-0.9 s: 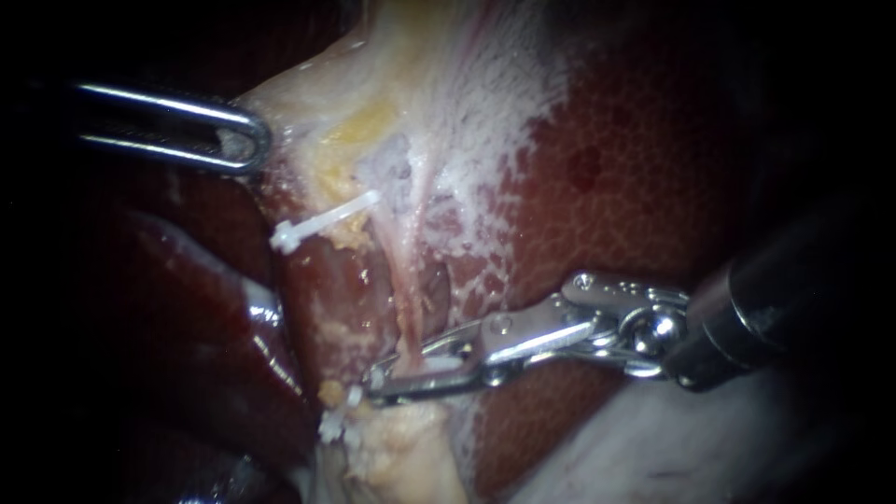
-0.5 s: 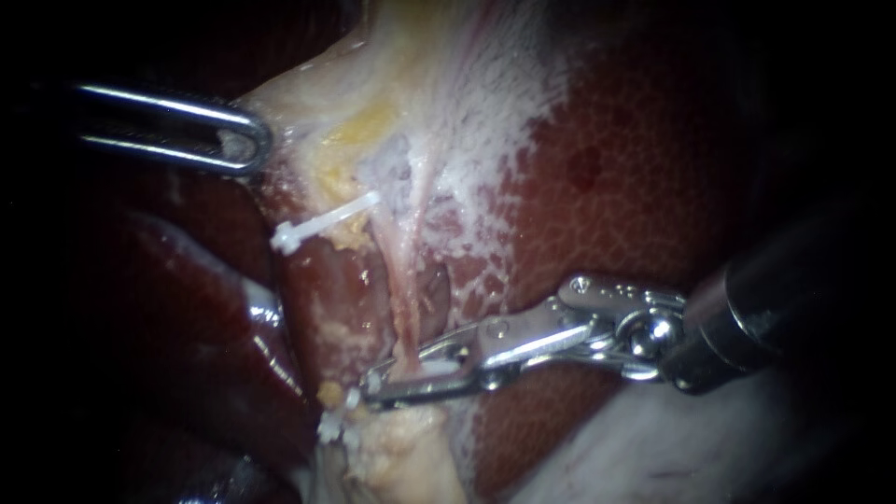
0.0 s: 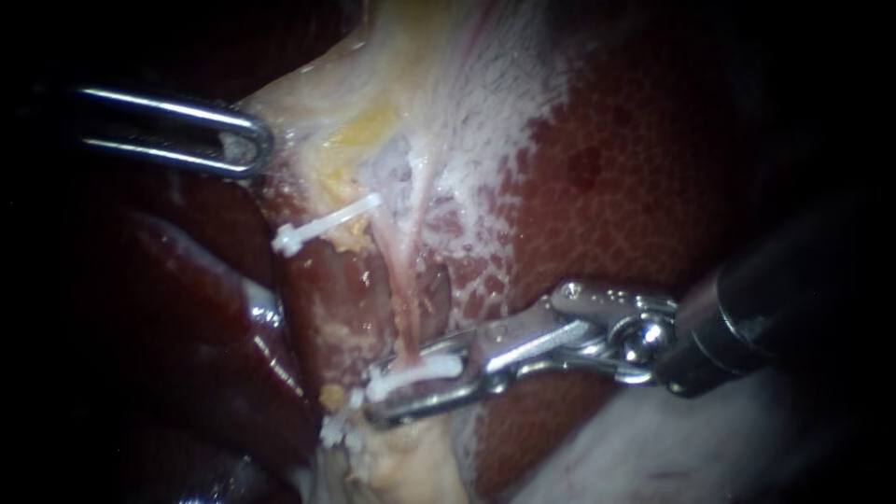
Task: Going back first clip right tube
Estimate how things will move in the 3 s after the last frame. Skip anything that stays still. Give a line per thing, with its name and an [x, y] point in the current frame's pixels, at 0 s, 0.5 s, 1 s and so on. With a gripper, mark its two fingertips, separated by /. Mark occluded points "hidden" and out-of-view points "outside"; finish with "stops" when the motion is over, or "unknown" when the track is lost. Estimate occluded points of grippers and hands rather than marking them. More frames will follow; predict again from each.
white surgical clip: [416, 372] [417, 370] [420, 371] [423, 371] [426, 370] [433, 370] [442, 371]
pale yellow gallbladder: [381, 104] [382, 106] [383, 109] [386, 113] [388, 114] [395, 119] [405, 127]
left gripper: [270, 148]/[265, 157] [272, 153]/[266, 161] [273, 158]/[267, 166] [275, 163]/[270, 171] [279, 166]/[273, 174] [310, 188]/[304, 196] [361, 223]/[354, 231]
right gripper: [372, 370]/[372, 417] [379, 321]/[384, 410] [433, 308]/[445, 401] [494, 270]/[505, 368] [526, 249]/[538, 349] [538, 245]/[552, 347] [542, 249]/[556, 351]

